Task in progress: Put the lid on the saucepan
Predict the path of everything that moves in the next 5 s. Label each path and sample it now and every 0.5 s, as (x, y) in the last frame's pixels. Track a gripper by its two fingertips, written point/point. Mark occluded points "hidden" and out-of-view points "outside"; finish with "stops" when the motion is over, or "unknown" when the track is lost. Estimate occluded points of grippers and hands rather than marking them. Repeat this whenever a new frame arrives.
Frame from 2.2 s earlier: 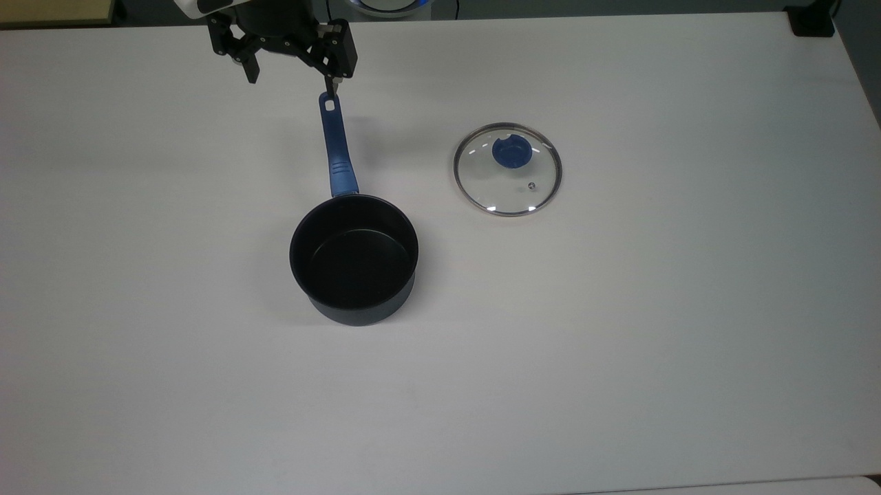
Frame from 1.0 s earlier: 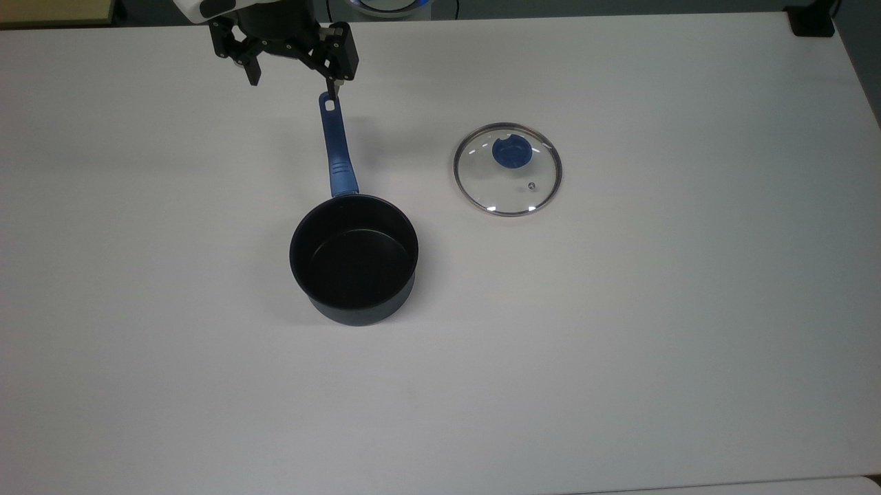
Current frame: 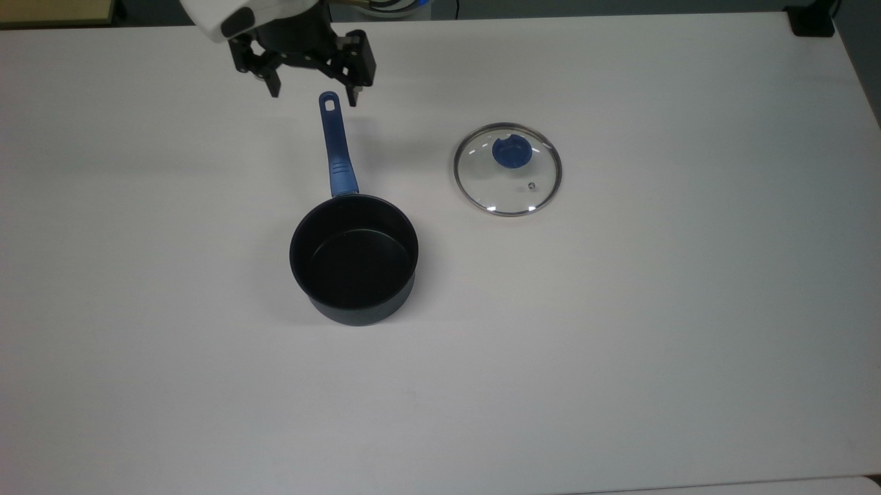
glass lid with blue knob: (508, 169) (508, 169) (508, 169) (508, 169) (508, 169) (509, 169) (509, 163) (499, 157) (450, 162) (386, 177) (354, 201)
gripper: (280, 95)/(350, 102) (335, 102)/(405, 103) (416, 107)/(482, 100) (479, 137)/(539, 130) (493, 154)/(549, 146) (494, 164)/(542, 157) (498, 165)/(535, 160) (492, 147)/(532, 142) (426, 147)/(472, 147) (359, 159)/(405, 166) (328, 180)/(372, 193)

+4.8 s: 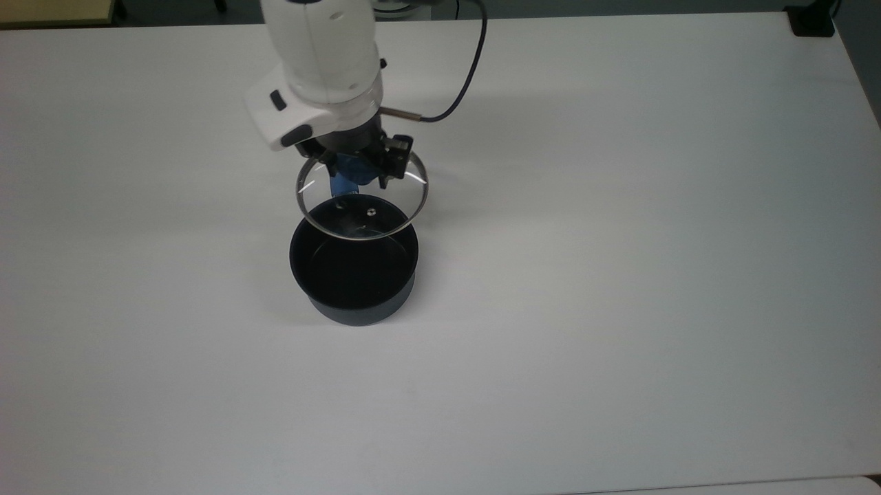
glass lid with blue knob: (362, 191) (346, 212) (338, 232) (343, 241) (349, 244) (352, 253) (354, 254) (360, 253) (366, 251) (371, 247) (373, 243)
gripper: (338, 173)/(383, 183) (323, 191)/(365, 207) (315, 209)/(353, 231) (319, 219)/(356, 241) (324, 223)/(361, 244) (330, 229)/(366, 252) (332, 235)/(368, 257) (337, 236)/(373, 258) (342, 236)/(379, 257) (350, 231)/(389, 249) (350, 229)/(391, 248)

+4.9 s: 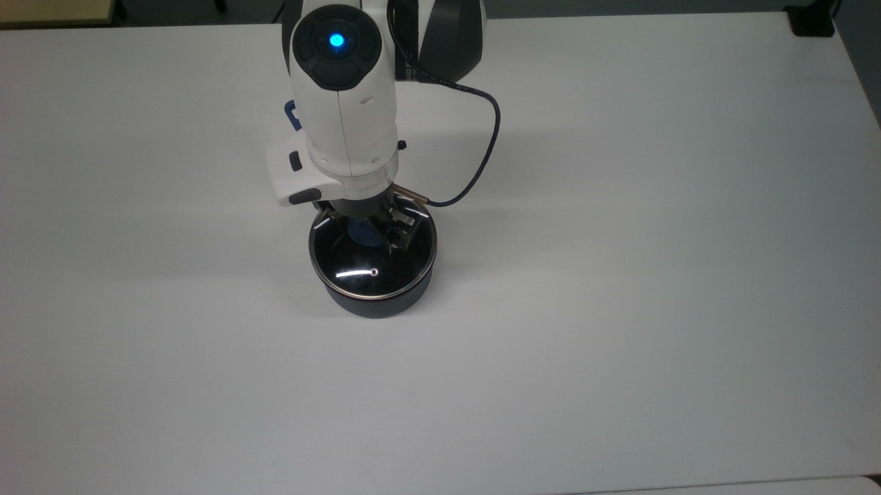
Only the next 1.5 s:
gripper: (350, 229)/(390, 248) (343, 223)/(398, 252) (331, 174)/(392, 197) (320, 132)/(388, 143)

